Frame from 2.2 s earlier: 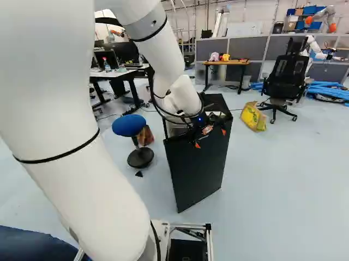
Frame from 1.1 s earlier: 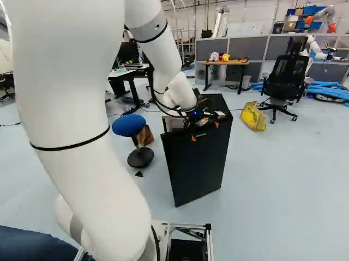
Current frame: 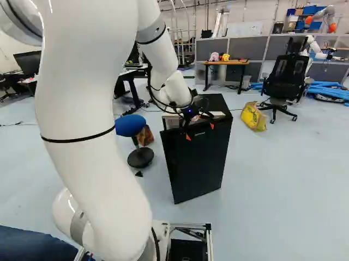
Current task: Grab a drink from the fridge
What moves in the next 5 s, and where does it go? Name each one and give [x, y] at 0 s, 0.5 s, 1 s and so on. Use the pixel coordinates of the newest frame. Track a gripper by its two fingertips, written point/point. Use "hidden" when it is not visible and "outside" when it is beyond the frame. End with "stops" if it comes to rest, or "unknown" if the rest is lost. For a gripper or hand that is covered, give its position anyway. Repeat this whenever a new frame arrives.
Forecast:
black mini fridge door: [197, 159] [196, 158] [196, 157] [196, 156] [196, 154] [196, 153] stops
black gripper with orange fingertips: [190, 140]/[213, 129] [187, 141]/[210, 132] [183, 139]/[207, 132] [181, 137]/[204, 132] [179, 136]/[202, 132] [178, 134]/[201, 131] [178, 133]/[200, 130] [178, 132]/[200, 129] [178, 131]/[200, 129] stops

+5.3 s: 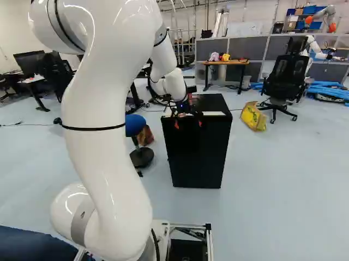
black gripper with orange fingertips: [178, 129]/[200, 127] [177, 131]/[200, 128] [176, 133]/[200, 130] [175, 134]/[198, 131] [172, 132]/[196, 130] [169, 128]/[194, 126] [167, 118]/[191, 116] [167, 106]/[191, 105] [169, 100]/[192, 99] [171, 97]/[194, 97] [174, 99]/[195, 99]

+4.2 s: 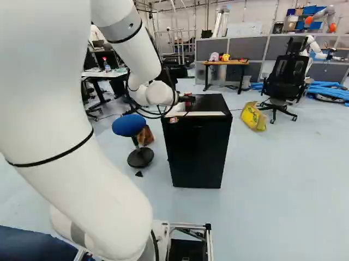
red soda can: [188, 99] [188, 99] [188, 99] [188, 99] [188, 99] [188, 99] [188, 99] [188, 99] [188, 97] [188, 93] [187, 92]
black gripper with orange fingertips: [170, 97]/[193, 97] [172, 98]/[194, 98] [175, 99]/[196, 99] [177, 100]/[197, 100] [179, 100]/[198, 100] [180, 98]/[198, 98] [181, 98]/[198, 98] [183, 99]/[194, 99] [183, 97]/[192, 97] [183, 93]/[192, 93] [183, 91]/[192, 91]

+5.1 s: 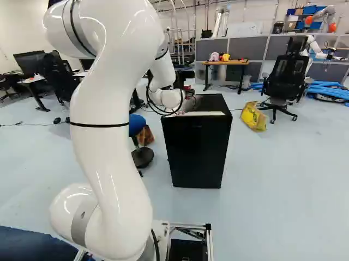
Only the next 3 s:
red soda can: [187, 92] [185, 92] [179, 95] [172, 100] [165, 110] [161, 118] [159, 122]
black gripper with orange fingertips: [183, 91]/[191, 91] [181, 92]/[189, 92] [175, 95]/[184, 95] [167, 100]/[178, 100] [159, 110]/[171, 110] [155, 118]/[167, 118] [152, 122]/[165, 122]

